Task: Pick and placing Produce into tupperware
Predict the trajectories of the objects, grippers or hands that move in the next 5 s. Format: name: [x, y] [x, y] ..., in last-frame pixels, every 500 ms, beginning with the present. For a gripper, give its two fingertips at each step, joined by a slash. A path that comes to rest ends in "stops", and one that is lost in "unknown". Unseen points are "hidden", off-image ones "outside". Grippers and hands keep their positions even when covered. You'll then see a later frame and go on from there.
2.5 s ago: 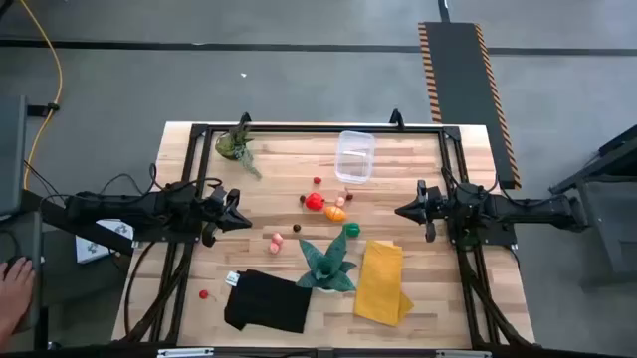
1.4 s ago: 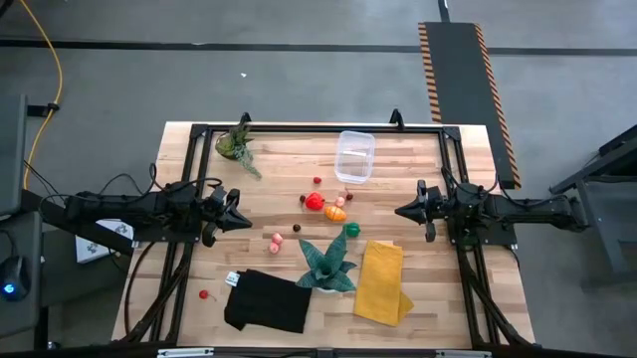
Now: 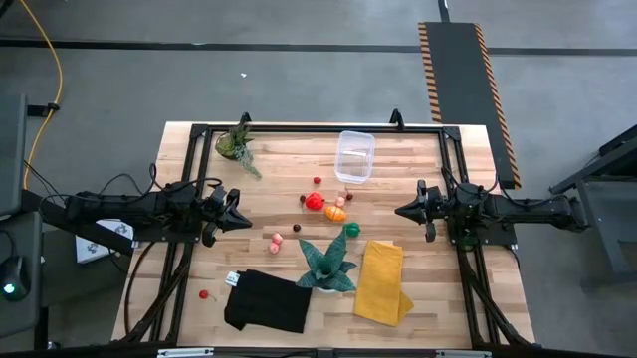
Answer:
robot's left gripper: [252, 226]/[252, 226] [253, 224]/[253, 224] [256, 216]/[256, 216] [254, 210]/[254, 210] [216, 190]/[216, 190] [206, 170]/[206, 170] [216, 177]/[216, 177] [199, 178]/[199, 178] [197, 179]/[197, 179] [200, 187]/[200, 187] [196, 200]/[196, 200]
robot's right gripper: [394, 212]/[394, 212] [394, 212]/[394, 212] [394, 211]/[394, 211] [395, 195]/[395, 195] [397, 187]/[397, 187] stops

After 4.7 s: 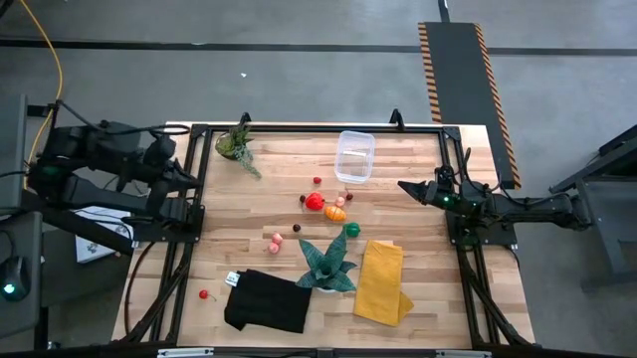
robot's left gripper: [203, 186]/[203, 186] [192, 204]/[192, 204] [193, 200]/[193, 200] [221, 221]/[221, 221] [209, 257]/[209, 257] [187, 290]/[187, 290] [191, 289]/[191, 289] [191, 283]/[195, 289] [203, 285]/[208, 293] [202, 284]/[206, 295] [197, 286]/[199, 298]
robot's right gripper: [397, 182]/[397, 182] [397, 183]/[397, 183] [395, 189]/[395, 189] [395, 190]/[395, 190] [394, 193]/[394, 193] [394, 198]/[394, 198] stops

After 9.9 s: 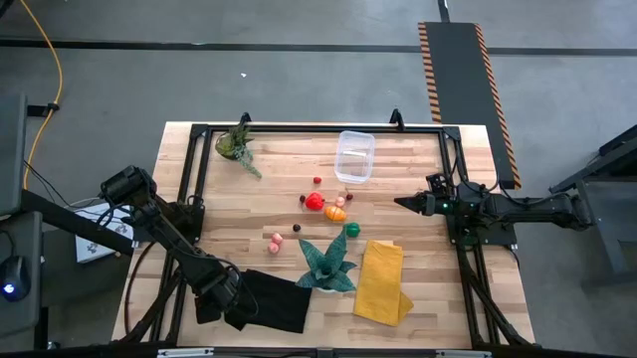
red cherry with stem: hidden hidden hidden hidden hidden hidden hidden [260, 203] [271, 173] [275, 148] [278, 134]
robot's left gripper: [202, 294]/[203, 301] [200, 296]/[201, 303] [205, 300]/[206, 307] [220, 289]/[222, 296] [233, 269]/[234, 276] [236, 253]/[238, 260] [244, 230]/[247, 235] [260, 201]/[263, 206] [272, 169]/[275, 174] [274, 141]/[277, 146] [273, 128]/[275, 133]
robot's right gripper: [393, 200]/[393, 200] [393, 200]/[393, 200] [393, 200]/[393, 200] [393, 200]/[393, 200] [393, 200]/[393, 200] [393, 201]/[393, 201] [394, 199]/[394, 199] [396, 194]/[396, 194] [400, 185]/[400, 185] [403, 173]/[403, 173] [405, 168]/[405, 168]

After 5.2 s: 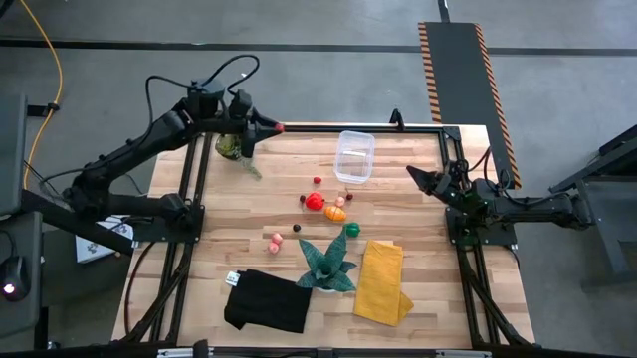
red cherry with stem: [280, 127] [293, 125] [302, 118] [314, 120] [324, 128] [330, 131] [333, 134] stops
robot's left gripper: [281, 126]/[282, 131] [294, 124]/[295, 129] [302, 118]/[303, 122] [316, 116]/[318, 120] [326, 131]/[327, 136] [331, 130]/[332, 134] [334, 136]/[335, 141] stops
robot's right gripper: [406, 167]/[406, 167] [406, 166]/[406, 166] [406, 166]/[406, 166] [406, 167]/[406, 167] [402, 170]/[402, 170] [400, 165]/[399, 167] [383, 158]/[382, 160] [371, 146]/[367, 150] [354, 137]/[349, 142] [347, 158]/[345, 155] [353, 150]/[353, 143]

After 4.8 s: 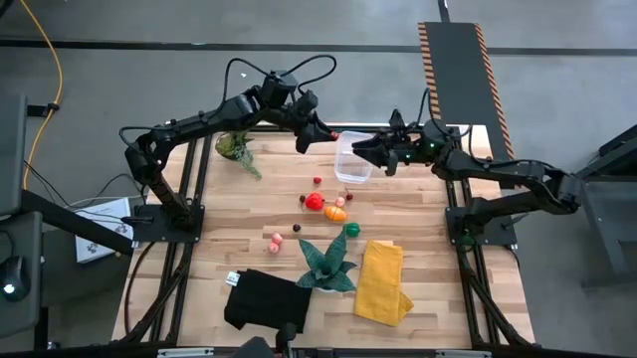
red cherry with stem: [333, 135] [336, 141] [336, 143] [336, 142] [337, 145] stops
robot's left gripper: [334, 135]/[335, 139] [336, 141]/[336, 144] [337, 142]/[337, 146] [337, 142]/[337, 146] [338, 145]/[338, 149] stops
robot's right gripper: [353, 151]/[352, 146] [350, 146]/[352, 137] [348, 141]/[348, 132] [346, 145]/[346, 137] [346, 146]/[346, 138] [346, 148]/[346, 140] [345, 151]/[345, 142] [341, 151]/[341, 142] [341, 149]/[341, 143] stops

